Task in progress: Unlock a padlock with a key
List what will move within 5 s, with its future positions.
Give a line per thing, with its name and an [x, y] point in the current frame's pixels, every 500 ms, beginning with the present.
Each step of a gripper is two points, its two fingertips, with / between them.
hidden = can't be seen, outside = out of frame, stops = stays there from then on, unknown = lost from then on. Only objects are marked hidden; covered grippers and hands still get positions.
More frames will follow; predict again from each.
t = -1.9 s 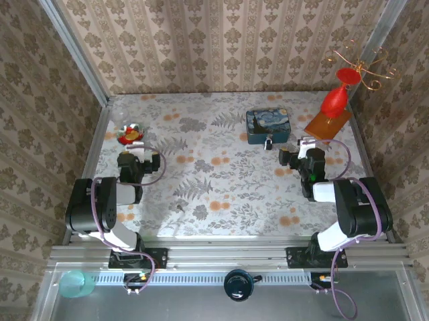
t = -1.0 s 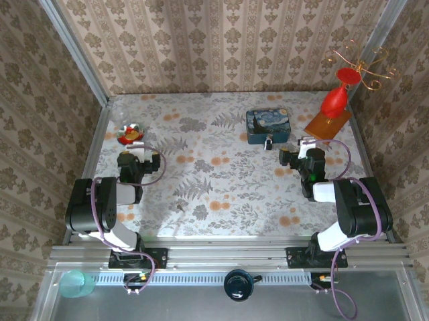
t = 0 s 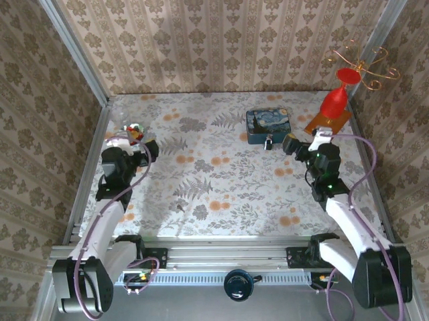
robot's left gripper: [128, 145]/[151, 140] [131, 176]/[147, 162] [135, 177]/[156, 170] [125, 187]/[147, 178] [121, 192]/[144, 182] [120, 193]/[142, 182] [120, 193]/[142, 183] [119, 193]/[141, 183] [118, 193]/[140, 183] [118, 193]/[140, 183] [122, 189]/[144, 179]
robot's right gripper: [291, 135]/[315, 138] [275, 148]/[296, 152] [232, 175]/[252, 169] [196, 189]/[214, 182] [177, 199]/[192, 192] [170, 203]/[181, 198] [172, 207]/[180, 203] [174, 207]/[181, 203] [177, 205]/[182, 202] [179, 203]/[182, 201] [194, 192]/[194, 192]

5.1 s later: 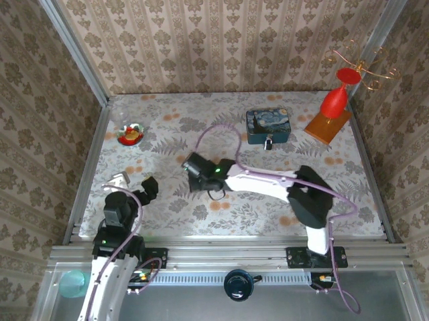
small metal key: hidden hidden hidden [216, 180] [215, 180] [214, 181] [214, 180] [214, 179] [223, 178] [233, 177] [238, 177]
robot's left gripper: [127, 185]/[149, 177] [181, 176]/[197, 182] [205, 174]/[215, 187] [213, 174]/[218, 184] [214, 176]/[217, 182] [215, 178]/[216, 180] [214, 176]/[216, 179] [214, 176]/[214, 176] [218, 166]/[218, 166] [230, 170]/[230, 170] [234, 173]/[233, 174]
robot's right gripper: [196, 181]/[197, 181] [206, 165]/[207, 165] [214, 161]/[214, 161] [215, 170]/[216, 170] [213, 169]/[214, 169] [212, 168]/[213, 168] [212, 168]/[213, 168] [212, 168]/[213, 168] [226, 167]/[236, 168] [240, 171]/[246, 175] [240, 173]/[243, 176]

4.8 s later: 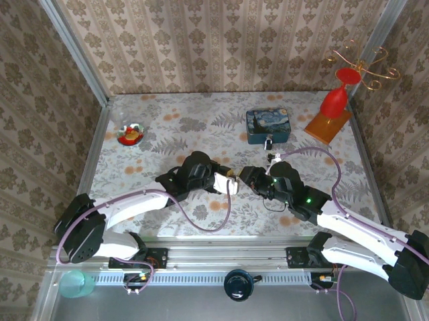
small metal key: [238, 177] [239, 177] [239, 176] [239, 174] [240, 163] [234, 160] stops
robot's left gripper: [232, 172]/[232, 173] [235, 172]/[235, 172] [235, 172]/[235, 173] [233, 162]/[235, 174] [204, 139]/[216, 147] [222, 146]/[227, 145] [227, 150]/[231, 148] [233, 151]/[234, 151] stops
robot's right gripper: [240, 172]/[243, 175] [240, 174]/[242, 177] [240, 174]/[240, 175] [241, 171]/[242, 172] [242, 163]/[243, 163] [234, 159]/[234, 159] [235, 158]/[235, 158] [237, 158]/[237, 158] [240, 159]/[243, 161] [240, 159]/[246, 163] [235, 161]/[240, 163]

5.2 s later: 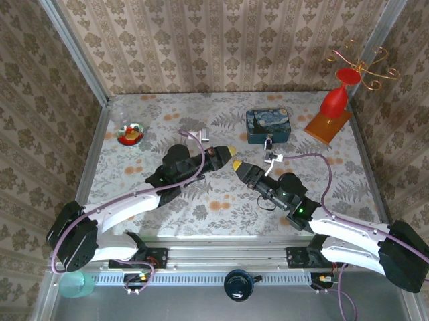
small metal key: [235, 159] [235, 159] [235, 160] [247, 161] [279, 163] [305, 167] [314, 171] [307, 173] [282, 181] [261, 182] [253, 181]
blue Starry Night tin box: [268, 126] [268, 126] [268, 126] [268, 126] [268, 126] [268, 126] [268, 126] [267, 126] [250, 127] [218, 145] [208, 156]
robot's left gripper: [234, 149]/[235, 149] [235, 152]/[235, 152] [236, 152]/[236, 152] [230, 152]/[234, 151] [236, 142]/[247, 141] [259, 149]/[272, 149] [265, 145]/[279, 146] [263, 143]/[270, 144] [247, 145]/[250, 145] [215, 161]/[218, 161] [209, 181]/[212, 181]
robot's right gripper: [235, 162]/[238, 164] [233, 162]/[235, 162] [235, 162]/[235, 162] [241, 161]/[242, 161] [282, 165]/[282, 165] [308, 171]/[308, 171] [315, 175]/[316, 175] [307, 177]/[308, 177] [283, 183]/[284, 183] [264, 187]/[264, 187] [254, 179]/[255, 179]

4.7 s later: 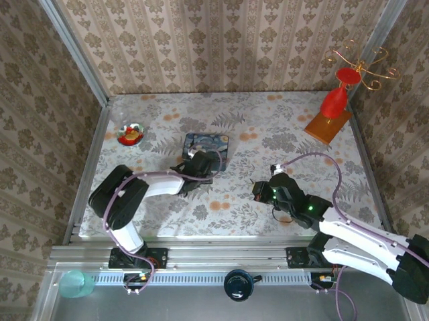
small metal key: [253, 183] [253, 180] [252, 179] [246, 181] [241, 186] [240, 185] [236, 182] [230, 181] [228, 177] [225, 174] [225, 174]
small padlock: hidden hidden hidden hidden hidden [219, 175] [219, 171] [218, 167] [217, 165] stops
blue Starry Night tin box: [205, 152] [210, 159] [213, 165] [213, 163] [213, 160] [215, 159] [216, 159] stops
robot's left gripper: [205, 172]/[208, 171] [218, 186]/[220, 186] [214, 187]/[221, 187] [216, 183]/[223, 183] [216, 177]/[219, 177] [218, 176]/[219, 175] [220, 173]/[221, 172] [218, 168]/[218, 167] [217, 166]/[218, 166] stops
robot's right gripper: [254, 185]/[255, 186] [258, 174]/[258, 174] [254, 182]/[255, 182] [247, 185]/[247, 185] [245, 189]/[245, 189] [243, 189]/[243, 189] [238, 187]/[238, 187] [231, 180]/[231, 180] [227, 175]/[227, 175] stops

